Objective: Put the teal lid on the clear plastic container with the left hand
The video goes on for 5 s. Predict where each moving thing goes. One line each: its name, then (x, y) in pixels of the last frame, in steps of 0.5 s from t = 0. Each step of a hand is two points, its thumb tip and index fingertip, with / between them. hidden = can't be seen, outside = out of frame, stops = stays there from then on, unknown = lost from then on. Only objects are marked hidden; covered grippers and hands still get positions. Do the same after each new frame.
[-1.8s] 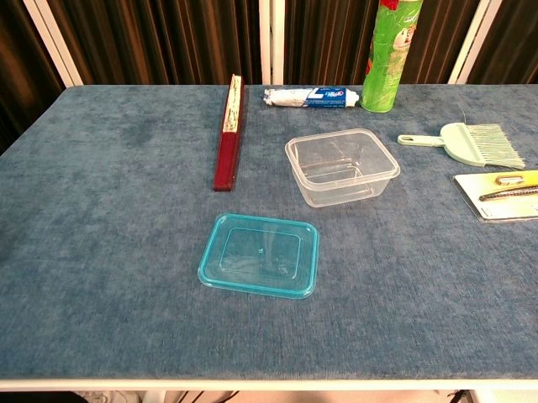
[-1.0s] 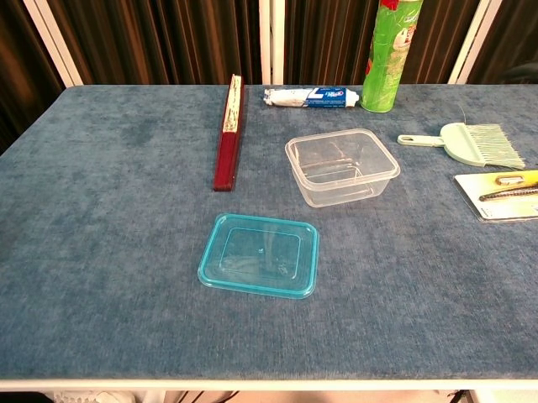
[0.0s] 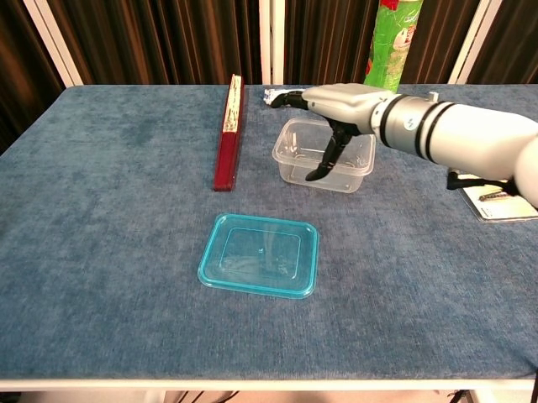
teal plastic lid: (259, 255) (259, 255) (259, 255) (259, 255) (259, 255) (259, 255) (259, 255) (260, 251) (262, 238) (266, 167) (299, 137)
left robot hand: outside outside (38, 196)/(115, 85) (135, 250)/(214, 155) (193, 285)/(260, 201) (225, 287)/(282, 206) (230, 296)/(282, 214) (236, 289)/(284, 212) (239, 274)/(288, 200) (235, 198)/(296, 131) (270, 161)/(329, 109)

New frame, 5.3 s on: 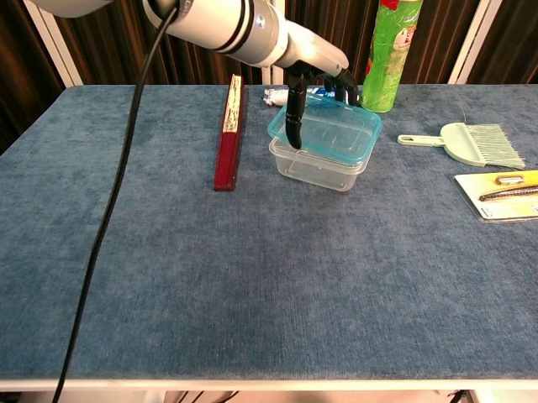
teal plastic lid: (324, 128) (327, 134) (326, 140) (326, 139) (324, 143) stops
left robot hand: (298, 148)/(354, 105) (303, 151)/(355, 112) (302, 157)/(351, 119) (303, 155)/(351, 119) (300, 159)/(350, 122) (300, 155)/(354, 115) (285, 157)/(340, 114) (258, 179)/(310, 136) (258, 187)/(306, 143) (283, 175)/(330, 130) (315, 175)/(359, 130)

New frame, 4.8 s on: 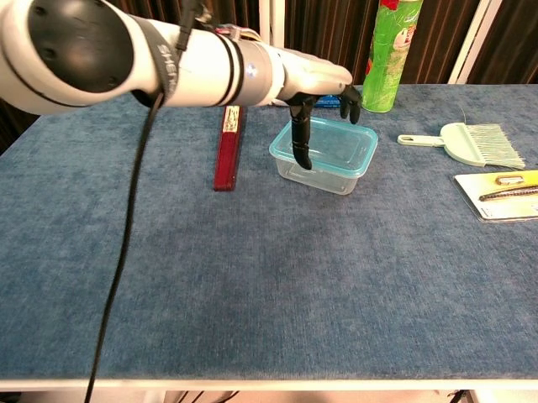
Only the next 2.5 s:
left robot hand: (309, 168)/(354, 123) (323, 185)/(367, 142) (319, 188)/(363, 144) (319, 181)/(366, 134) (308, 218)/(363, 170) (305, 192)/(354, 139)

